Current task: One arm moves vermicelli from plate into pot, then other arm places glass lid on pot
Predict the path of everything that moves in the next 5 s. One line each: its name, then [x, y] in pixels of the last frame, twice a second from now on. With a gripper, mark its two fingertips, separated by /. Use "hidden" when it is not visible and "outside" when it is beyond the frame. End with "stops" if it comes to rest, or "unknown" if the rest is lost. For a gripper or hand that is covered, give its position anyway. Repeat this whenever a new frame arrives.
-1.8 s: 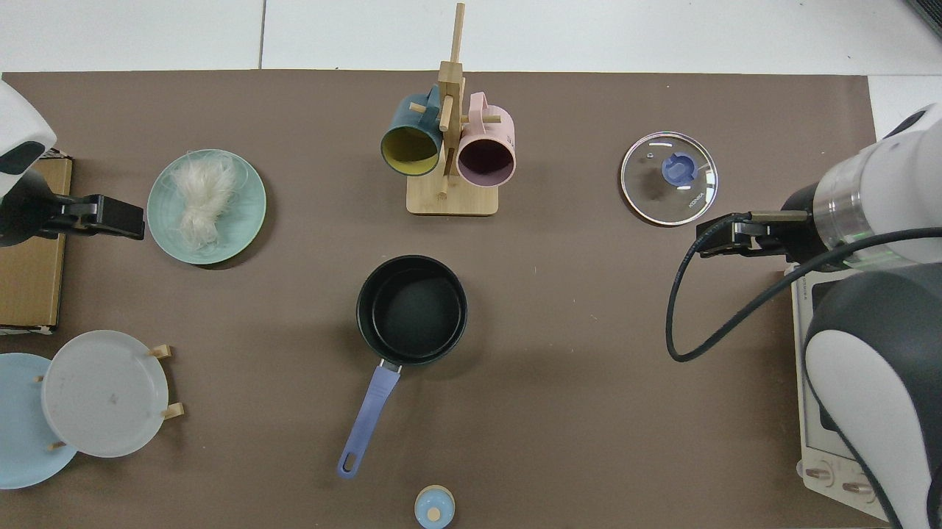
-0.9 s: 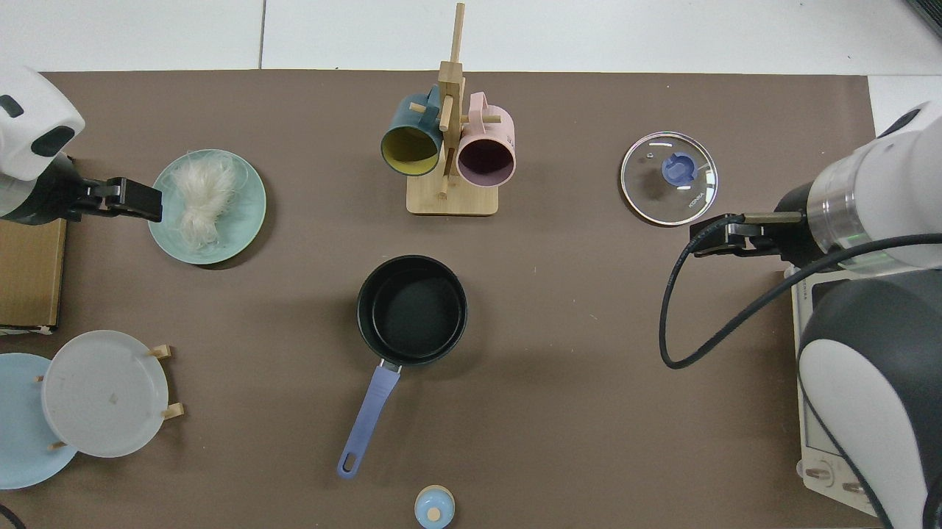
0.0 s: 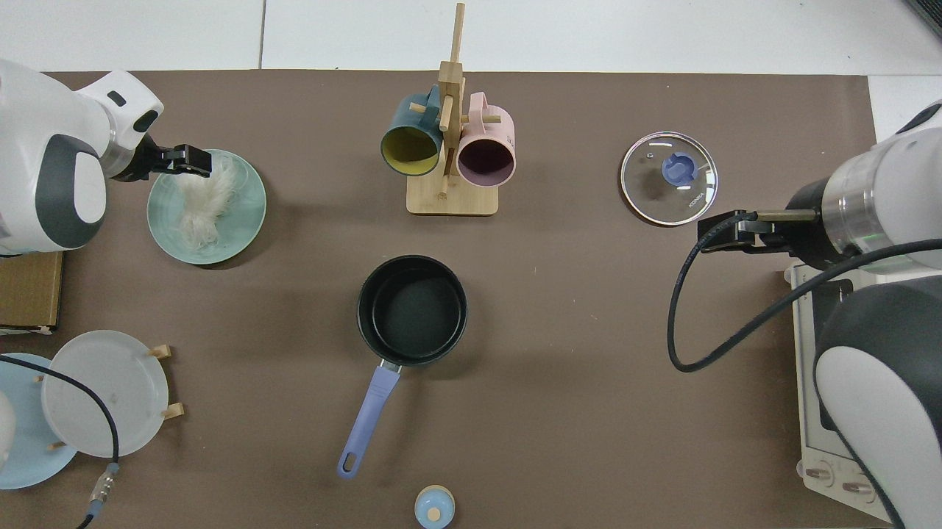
white vermicelli bundle: [205, 198] [205, 198] [203, 198] [192, 191] [191, 198] [265, 243] [378, 291] [416, 318] [414, 318] stops
left gripper: [210, 156]/[208, 173] [230, 173]/[227, 191] [236, 184]/[234, 200] [220, 177]/[219, 192] [223, 181]/[221, 196] [301, 220]/[300, 235] [414, 264]/[411, 277] [451, 292]/[447, 306] [448, 291]/[442, 309] [411, 267]/[406, 287] [316, 229]/[315, 245]
right gripper: [699, 225]/[701, 247] [704, 226]/[705, 248] [714, 224]/[716, 246] [752, 215]/[753, 237] [812, 210]/[811, 234] [840, 216]/[837, 241] [835, 216]/[832, 241] [836, 219]/[833, 245] [811, 186]/[808, 212] [746, 144]/[745, 167] [668, 137]/[674, 159]

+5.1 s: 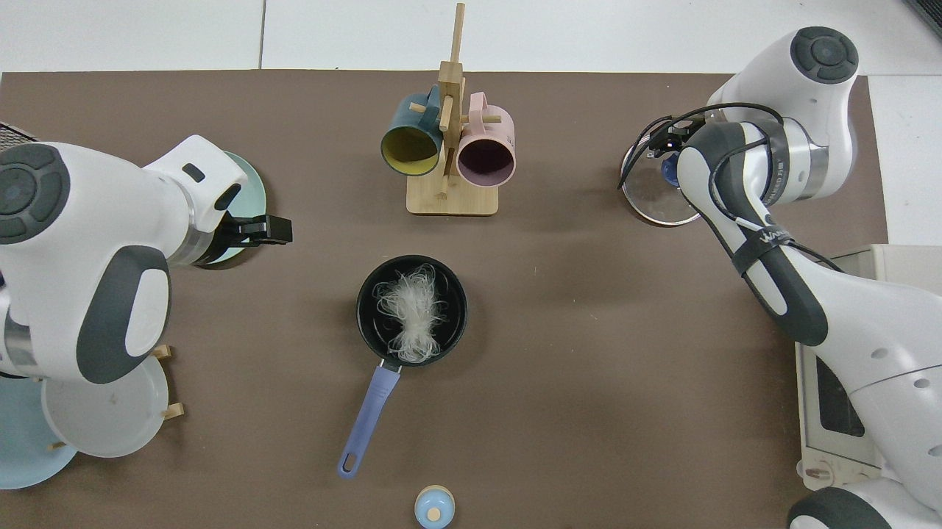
glass lid with blue knob: [668, 178] [668, 178] [668, 178] [668, 178] [655, 186] [595, 221] [490, 278] hidden hidden hidden [414, 310]
left gripper: [291, 223]/[290, 240] [272, 226]/[271, 242] [159, 235]/[158, 251] [134, 249]/[132, 265] [146, 254]/[144, 272] [152, 255]/[151, 273] [160, 259]/[157, 277] stops
right gripper: [658, 138]/[665, 162] [661, 148]/[671, 172] [667, 156]/[676, 178] [669, 159]/[677, 179] [656, 169]/[663, 188] [593, 207]/[600, 229] [483, 266]/[493, 288] [413, 296]/[425, 316] [403, 298]/[416, 317] [401, 298]/[417, 319] [407, 280]/[425, 306]

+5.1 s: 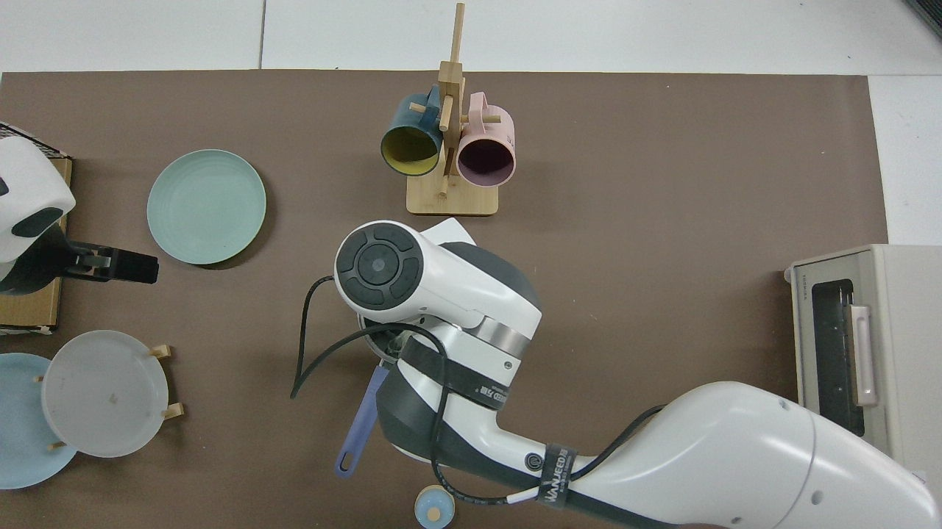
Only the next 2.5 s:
right gripper: [409, 275]/[427, 301] [462, 245]/[477, 275] [568, 223]/[574, 251] [727, 193]/[730, 219] [738, 208]/[741, 233] [743, 225]/[746, 250]

